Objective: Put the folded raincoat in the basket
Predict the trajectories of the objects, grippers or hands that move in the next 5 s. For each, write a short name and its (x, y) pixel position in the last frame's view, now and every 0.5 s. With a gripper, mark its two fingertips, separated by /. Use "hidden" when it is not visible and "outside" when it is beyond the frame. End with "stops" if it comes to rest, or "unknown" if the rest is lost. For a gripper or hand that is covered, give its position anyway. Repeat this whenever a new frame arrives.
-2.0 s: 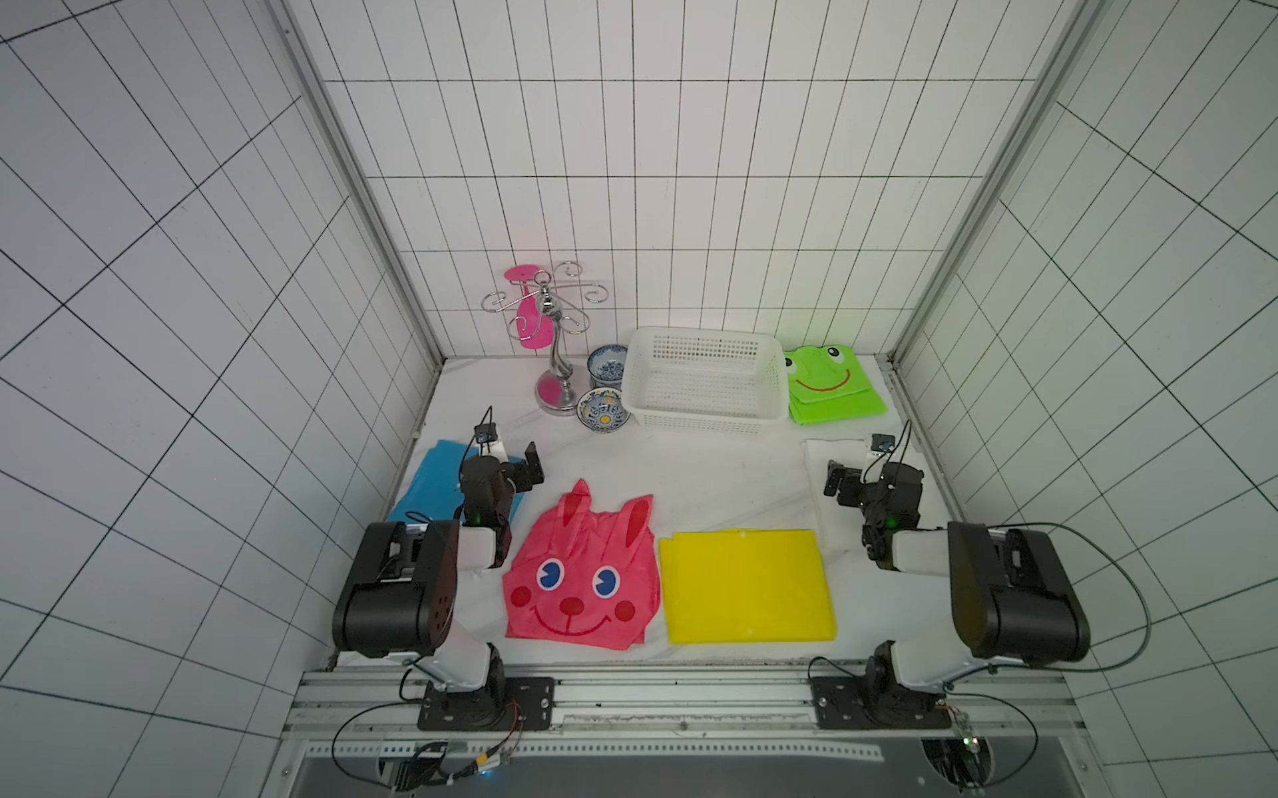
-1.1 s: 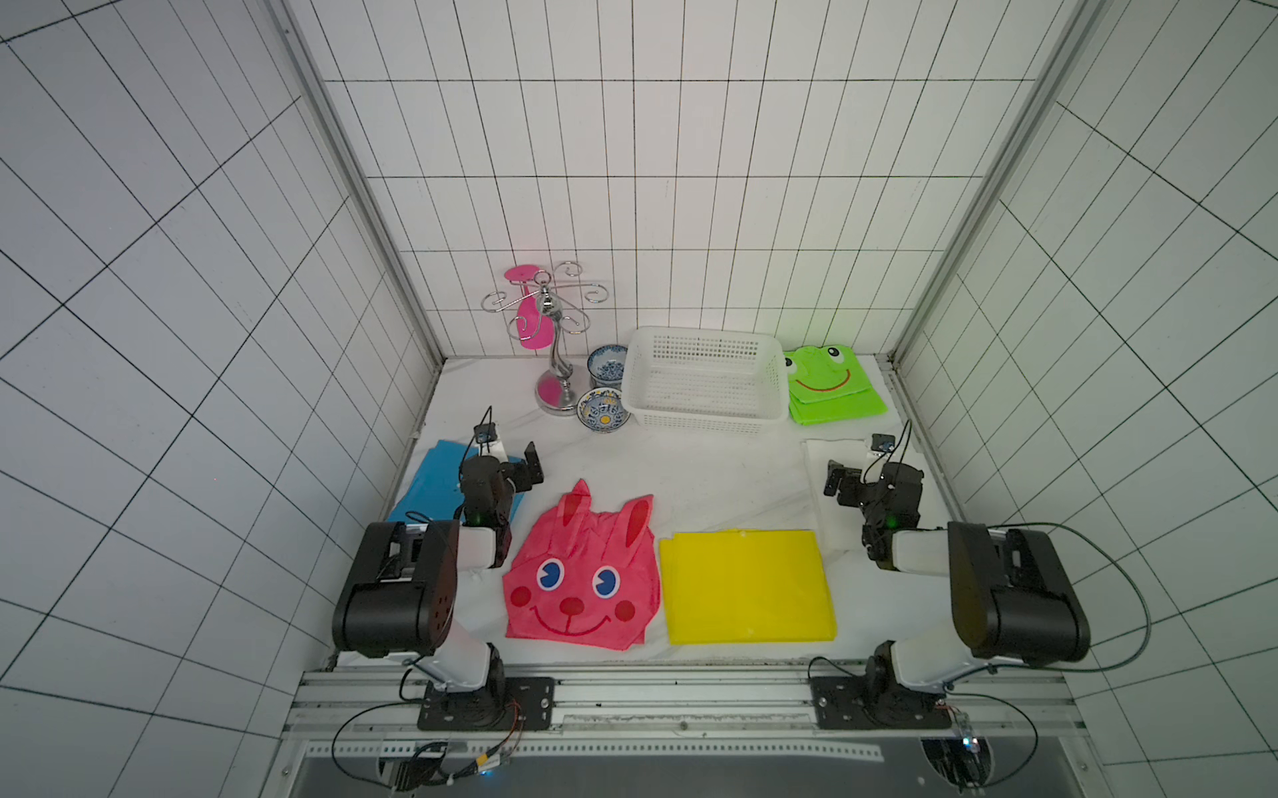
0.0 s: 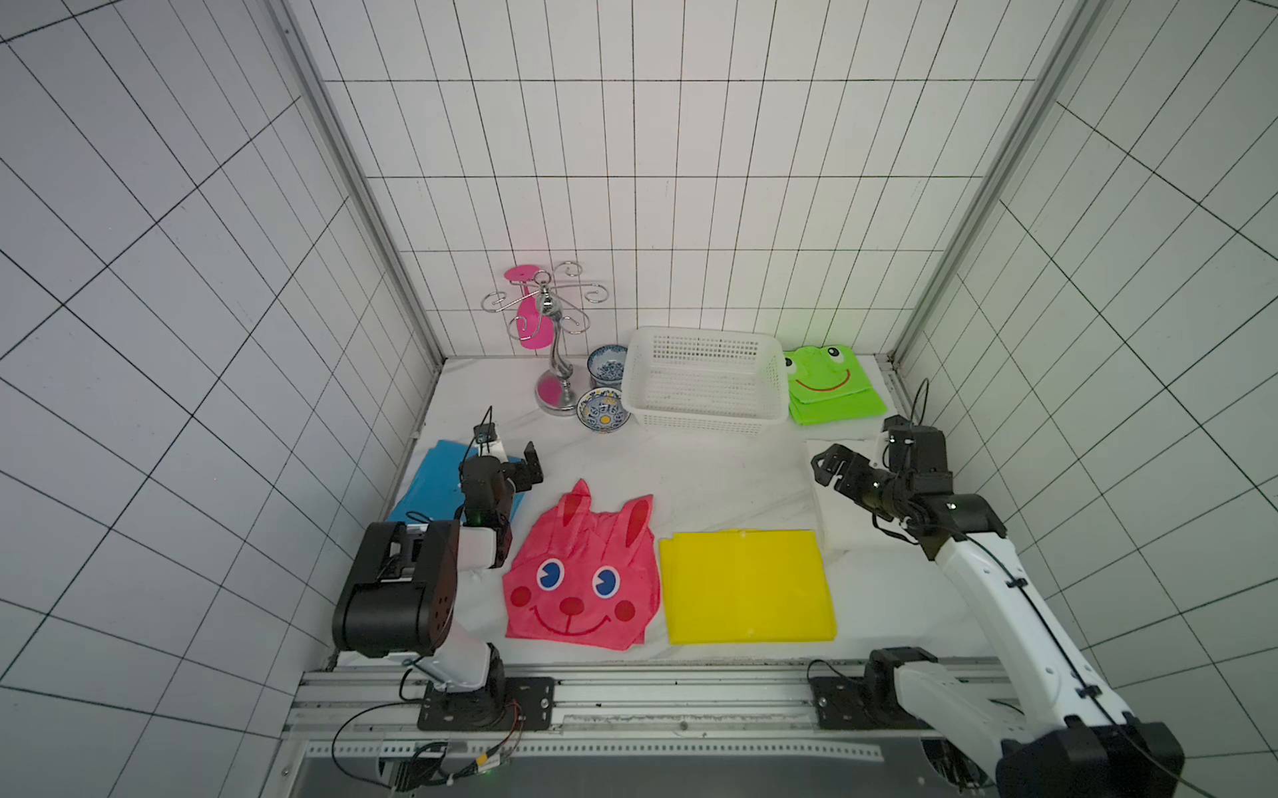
robot's left gripper: (483, 453)/(529, 445) (499, 430)/(546, 431) (590, 456)/(625, 481) (638, 492)/(664, 520) (681, 517)/(697, 543) (687, 550)/(691, 557) (688, 527)/(698, 550) (704, 531)/(709, 544) (702, 542)/(702, 543) (689, 552)/(689, 553) (672, 527)/(693, 557)
robot's right gripper: (815, 461)/(858, 485) (789, 520)/(836, 537) (782, 543)/(820, 559) (768, 544)/(798, 556) (820, 527)/(860, 546) (812, 538)/(851, 557) (806, 539)/(844, 558) (814, 535)/(850, 557) (810, 534)/(844, 555) (795, 526)/(830, 546) (788, 531)/(827, 553)

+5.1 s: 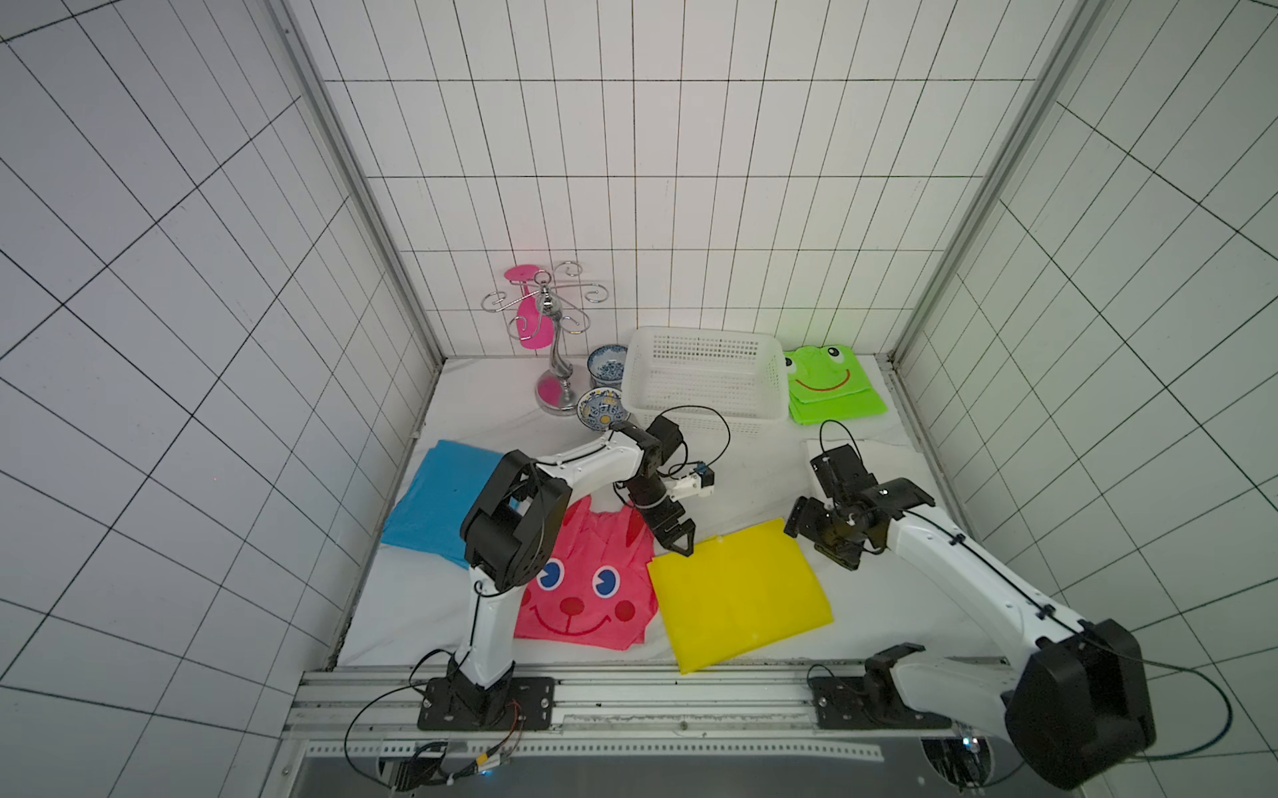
yellow folded raincoat: (739, 593) (739, 593) (740, 589) (741, 573) (744, 573) (746, 572) (740, 567) (723, 556) stops
robot's left gripper: (669, 526)/(690, 555) (686, 542)/(706, 562) (701, 555)/(701, 556) (711, 533)/(711, 533) (715, 535)/(716, 536) (721, 534)/(721, 534) (720, 535)/(721, 536) (686, 481)/(708, 521) (653, 492)/(678, 513) (650, 512)/(672, 533) (686, 503)/(707, 538)
robot's right gripper: (787, 531)/(826, 553) (782, 525)/(820, 545) (774, 525)/(805, 551) (758, 511)/(784, 550) (751, 494)/(779, 538) (749, 504)/(780, 539) (763, 520)/(765, 522) (765, 504)/(766, 505) (753, 514)/(754, 516) (716, 488)/(742, 513) (766, 504)/(806, 532)

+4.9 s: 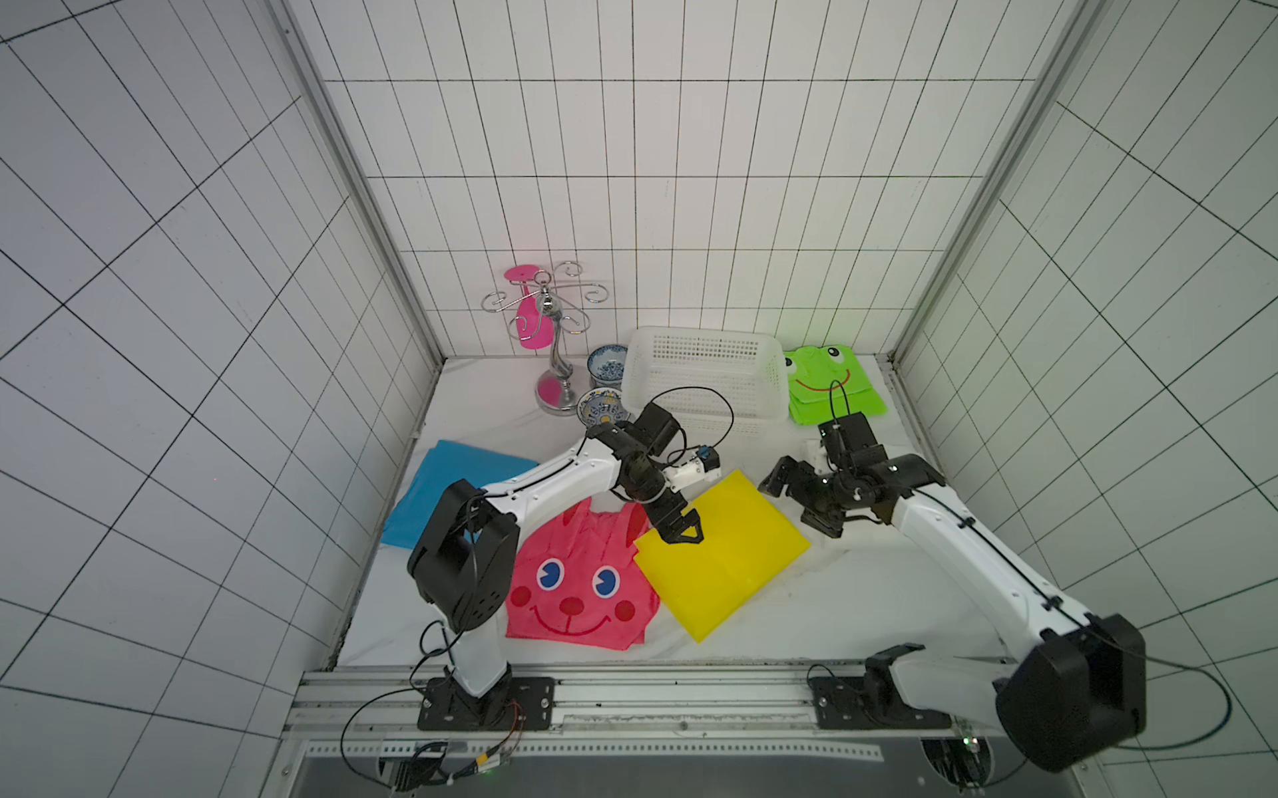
robot's left gripper: (679, 504)/(699, 539) (690, 489)/(711, 508) (689, 503)/(701, 512) (683, 505)/(684, 505) (676, 503)/(676, 503) (675, 514)/(675, 514) (644, 480)/(656, 484) (647, 455)/(650, 497) (678, 493)/(674, 536) (670, 474)/(666, 524) (677, 511)/(671, 560)
robot's right gripper: (759, 490)/(799, 518) (776, 551)/(811, 579) (764, 526)/(784, 552) (756, 520)/(770, 542) (760, 524)/(776, 550) (743, 523)/(746, 529) (737, 503)/(737, 503) (717, 520)/(717, 519) (725, 524)/(725, 523) (724, 547)/(724, 545) (719, 545)/(718, 544)

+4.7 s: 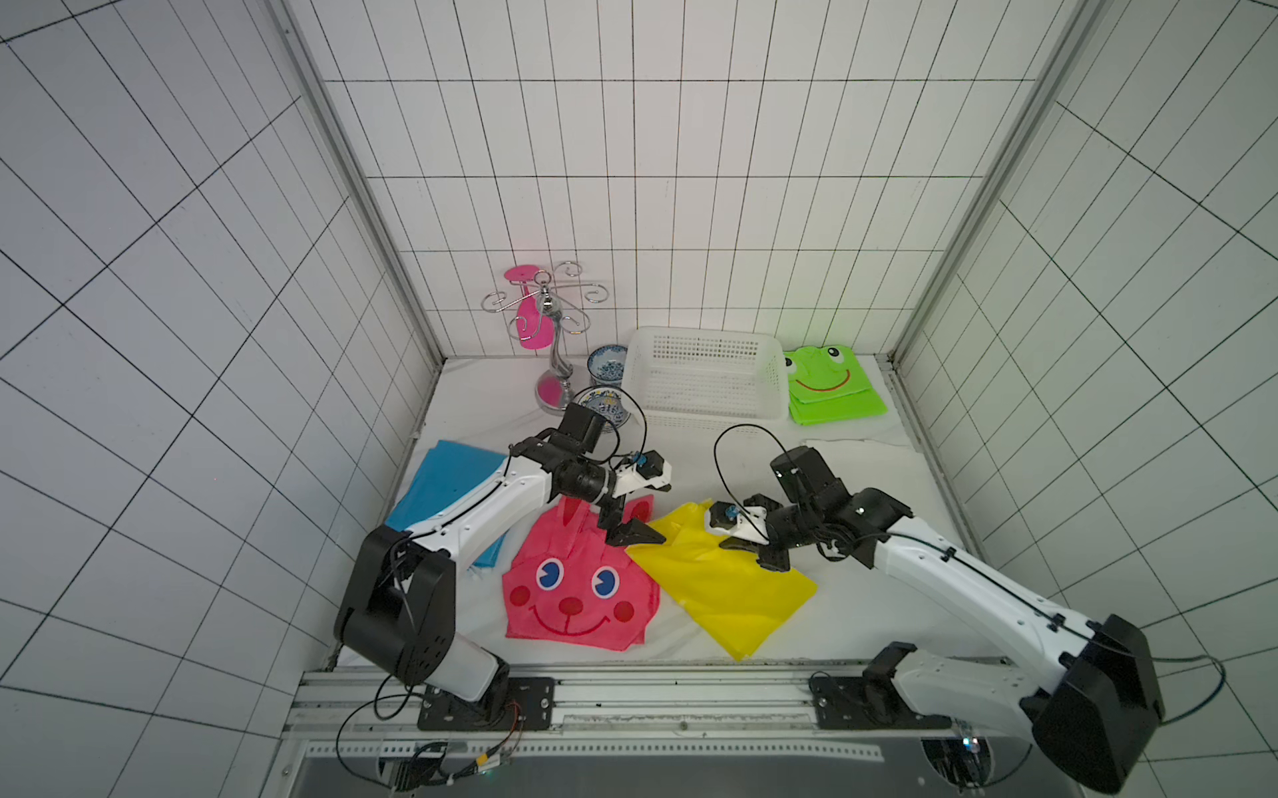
yellow folded raincoat: (723, 577) (724, 577) (726, 577) (728, 575) (729, 566) (729, 559) (727, 553) (725, 548) (713, 520) (670, 473) (642, 434)
robot's left gripper: (669, 490)/(664, 540) (678, 513)/(674, 562) (688, 492)/(681, 545) (703, 520)/(689, 566) (670, 528)/(669, 535) (685, 483)/(673, 537) (709, 505)/(698, 545) (679, 516)/(679, 517) (666, 494)/(666, 495) (647, 461)/(647, 462) (635, 421)/(636, 421)
robot's right gripper: (720, 546)/(720, 545) (718, 546)/(718, 544) (717, 551)/(716, 550) (718, 550)/(718, 548) (723, 537)/(723, 534) (722, 539)/(722, 537) (724, 535)/(724, 533) (727, 527)/(727, 526) (727, 515)/(733, 494) (786, 434)/(831, 437) (793, 396)/(829, 410)

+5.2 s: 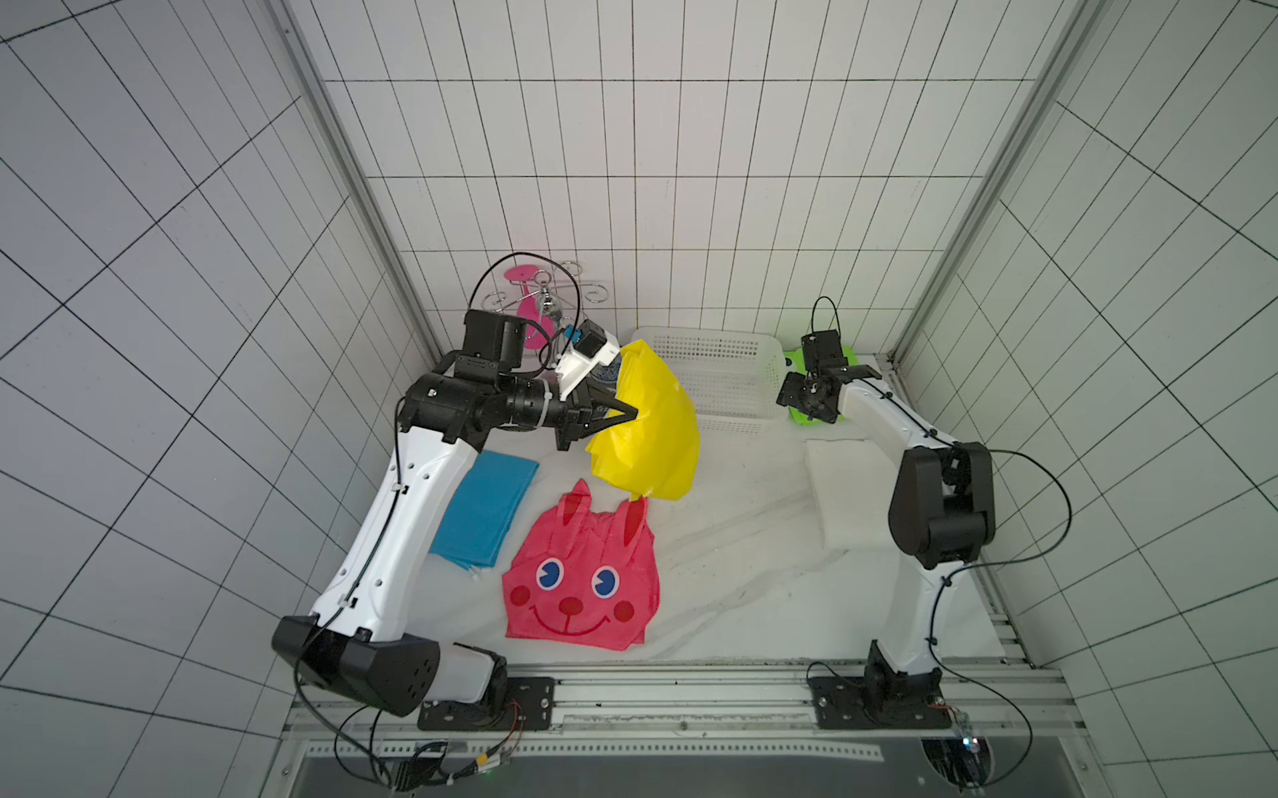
yellow folded raincoat: (647, 425) (649, 406) (663, 413) (685, 429) (684, 404) (705, 394) (703, 379) (703, 379) (702, 377) (696, 376) (709, 393)
white plastic basket: (705, 377) (705, 381) (707, 407) (711, 421) stops
robot's left gripper: (635, 411)/(635, 412) (638, 385)/(639, 386) (657, 395)/(657, 396) (678, 403)/(678, 404) (692, 375)/(693, 375) (710, 366)/(710, 366) (713, 362)/(714, 361) (715, 362)/(716, 361) (712, 362)/(713, 362) (688, 356)/(689, 355) (667, 386)/(668, 385)
robot's right gripper: (787, 396)/(819, 408) (783, 416)/(800, 421) (791, 440)/(799, 441) (792, 460)/(817, 462) (732, 476)/(774, 443) (699, 472)/(738, 434) (685, 459)/(727, 432) (687, 436)/(733, 418) (699, 417)/(727, 409) (731, 413)/(733, 411) (747, 404)/(749, 402)

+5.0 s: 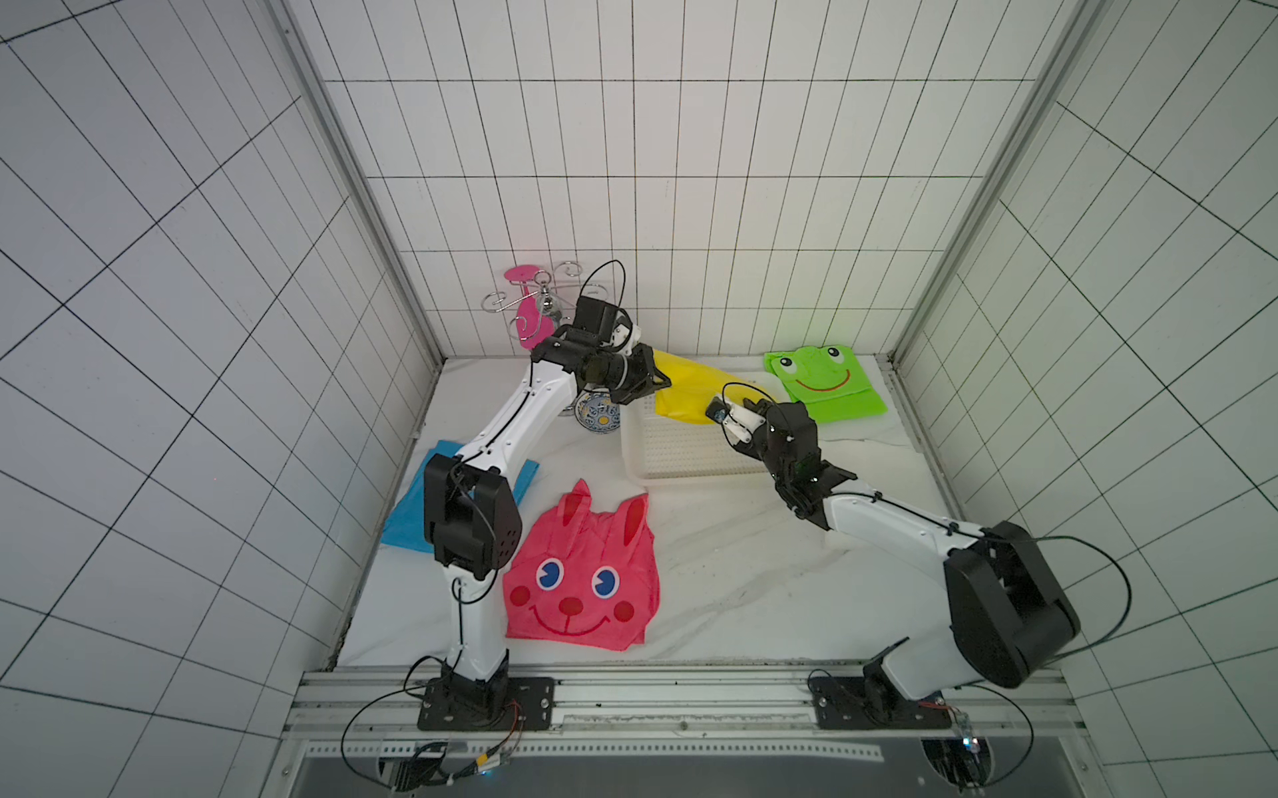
yellow folded raincoat: (709, 391) (713, 428) (713, 443) stops
robot's left gripper: (669, 382)/(669, 382) (658, 419)/(665, 414) (636, 418)/(649, 411) (620, 413)/(636, 411) (620, 429)/(639, 433) (588, 429)/(612, 438) (567, 441)/(592, 450) (524, 476)/(554, 486) (518, 537)/(546, 559) (535, 543)/(558, 570) (538, 544)/(561, 571)
robot's right gripper: (748, 403)/(750, 401) (745, 423)/(746, 421) (738, 431)/(739, 428) (742, 456)/(745, 425) (753, 454)/(766, 427) (757, 438)/(767, 435) (753, 424)/(760, 423) (751, 392)/(773, 387) (674, 575)/(683, 547) (667, 636)/(653, 604) (636, 622)/(631, 615)

